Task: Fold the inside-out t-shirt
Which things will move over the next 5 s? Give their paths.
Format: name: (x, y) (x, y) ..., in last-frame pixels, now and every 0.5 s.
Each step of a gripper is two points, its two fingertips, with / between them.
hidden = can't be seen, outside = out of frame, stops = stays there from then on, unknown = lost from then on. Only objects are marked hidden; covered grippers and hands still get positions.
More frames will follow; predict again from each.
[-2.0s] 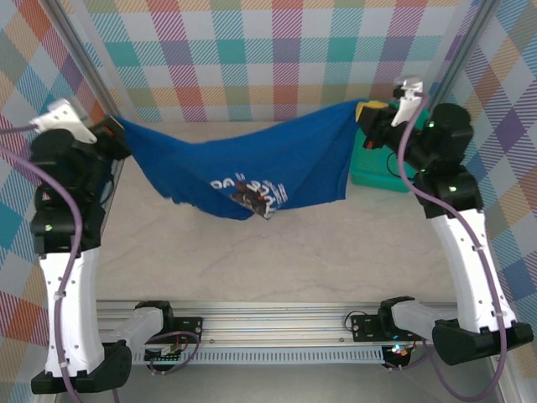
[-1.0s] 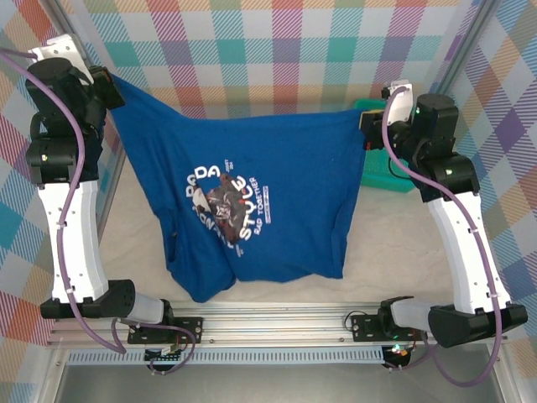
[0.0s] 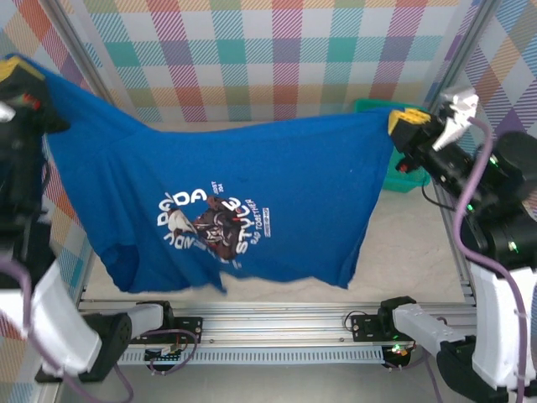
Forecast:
blue t-shirt: (206, 192) (216, 199) (224, 205) stops
robot's left gripper: (19, 57)/(20, 57) (152, 72)/(154, 71) (157, 99)/(177, 89) (196, 214)/(215, 204) (189, 234)/(208, 224) stops
robot's right gripper: (394, 110)/(394, 110) (325, 96)/(329, 96) (301, 149)/(312, 147) (309, 238)/(325, 234) (324, 228)/(335, 226) (333, 224)/(342, 223) (316, 235)/(331, 230) (332, 234)/(339, 232) (340, 230)/(340, 230) (347, 212)/(347, 212) (345, 215)/(354, 210)

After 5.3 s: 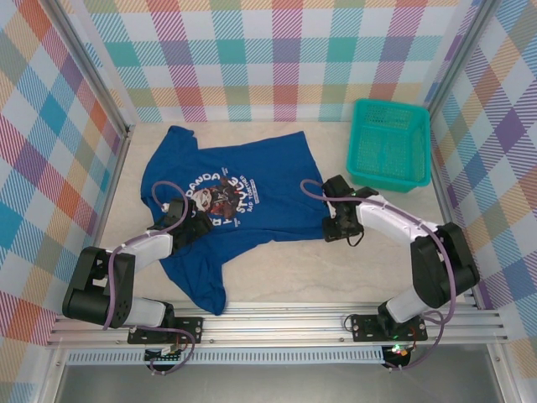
blue t-shirt: (225, 202) (225, 203) (225, 202) (226, 201) (227, 201) (227, 201) (227, 201) (229, 202) (244, 201) (248, 201) (248, 191)
robot's left gripper: (189, 232)/(204, 223) (189, 231)/(205, 222) (190, 231)/(204, 223) (190, 231)/(204, 223) (190, 231)/(204, 223) (191, 231)/(205, 223) (191, 231)/(205, 222) (189, 232)/(205, 224) (212, 242)/(232, 238) (216, 255)/(236, 253) (240, 206)/(259, 204)
robot's right gripper: (331, 235)/(343, 232) (327, 235)/(337, 233) (346, 223)/(349, 223) (353, 210)/(355, 209) (350, 212)/(360, 209) (336, 229)/(349, 232) (334, 232)/(343, 235) (333, 227)/(333, 227) (360, 209)/(360, 209) (360, 206)/(360, 206) (356, 208)/(356, 208)

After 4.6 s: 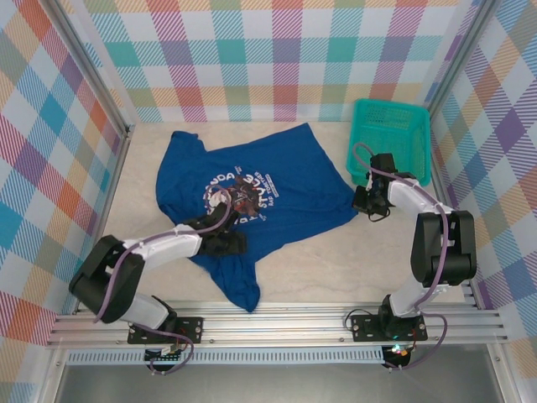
blue t-shirt: (248, 201) (248, 187) (248, 187) (248, 187) (248, 187) (244, 179) (248, 165) (235, 207) (240, 198) (218, 203) (212, 205)
robot's left gripper: (220, 247)/(240, 245) (236, 206)/(256, 204) (218, 259)/(237, 259) (227, 265)/(244, 269) (233, 260)/(240, 263) (193, 193)/(193, 193) (56, 136)/(56, 136) (38, 89)/(38, 89) (140, 73)/(143, 72) (164, 127)/(184, 120) (179, 198)/(198, 185)
robot's right gripper: (359, 208)/(359, 208) (356, 207)/(356, 207) (355, 207)/(355, 207) (353, 207)/(353, 207) (353, 207)/(353, 207) (360, 171)/(360, 171) (410, 121)/(410, 121) (437, 122)/(437, 122) (340, 97)/(341, 97) (309, 156)/(322, 157) (295, 179)/(308, 176)

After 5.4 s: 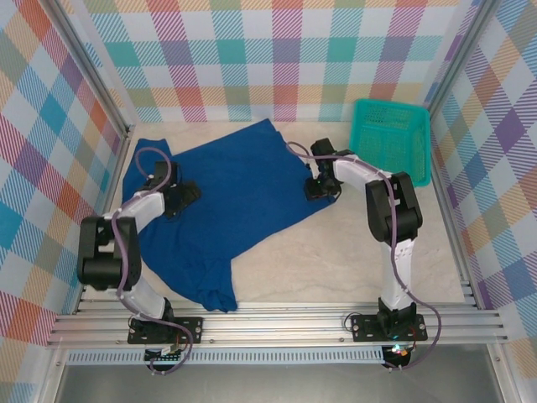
blue t-shirt: (211, 205) (228, 198) (245, 190) (259, 185) stops
robot's left gripper: (175, 207)/(194, 194) (212, 173)/(231, 165) (212, 168)/(232, 161) (178, 206)/(200, 195) (180, 249)/(197, 239) (179, 239)/(196, 228) (190, 223)/(205, 212) stops
robot's right gripper: (312, 197)/(323, 195) (348, 218)/(359, 218) (336, 206)/(349, 206) (279, 217)/(290, 213) (225, 261)/(235, 252) (215, 259)/(225, 250) (233, 254)/(234, 253) (260, 258)/(266, 256) (218, 247)/(231, 238) (241, 244)/(241, 244) (254, 246)/(260, 243)

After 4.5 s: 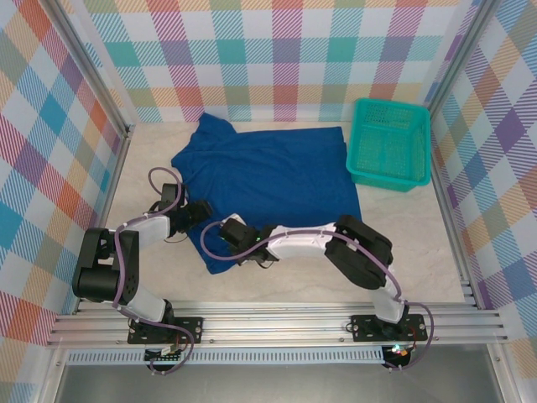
robot's left gripper: (192, 220)/(206, 211) (192, 220)/(206, 211) (192, 220)/(207, 211) (192, 220)/(207, 211) (192, 220)/(207, 211) (191, 223)/(209, 211) (203, 236)/(220, 224) (198, 236)/(215, 225) (188, 229)/(205, 217) (196, 215)/(211, 202) (195, 213)/(210, 201)
robot's right gripper: (241, 244)/(241, 244) (254, 246)/(260, 243) (239, 257)/(250, 249) (238, 247)/(242, 244) (256, 250)/(258, 249) (244, 255)/(254, 247) (232, 261)/(238, 256) (240, 268)/(244, 264) (202, 262)/(207, 253) (201, 278)/(205, 271) (216, 290)/(217, 289)

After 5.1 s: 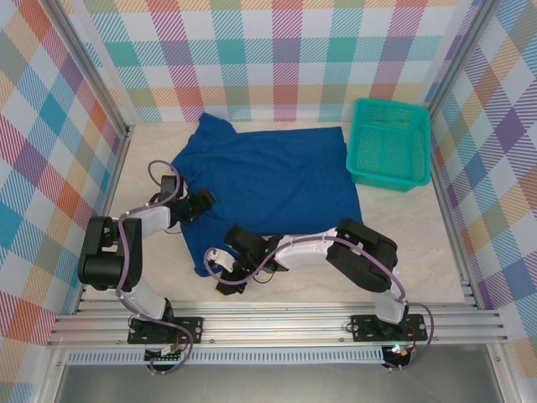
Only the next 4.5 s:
robot's left gripper: (195, 212)/(210, 201) (194, 212)/(210, 201) (194, 212)/(210, 201) (194, 212)/(210, 201) (182, 215)/(200, 203) (189, 272)/(205, 264) (198, 270)/(198, 270) (196, 266)/(196, 266) stops
robot's right gripper: (217, 290)/(217, 288) (191, 273)/(195, 264) (198, 280)/(199, 279) (205, 291)/(206, 288) (275, 229)/(284, 225) (297, 225)/(307, 222) (328, 218)/(342, 219) (355, 227)/(370, 233) (352, 229)/(365, 235) (352, 225)/(364, 231)

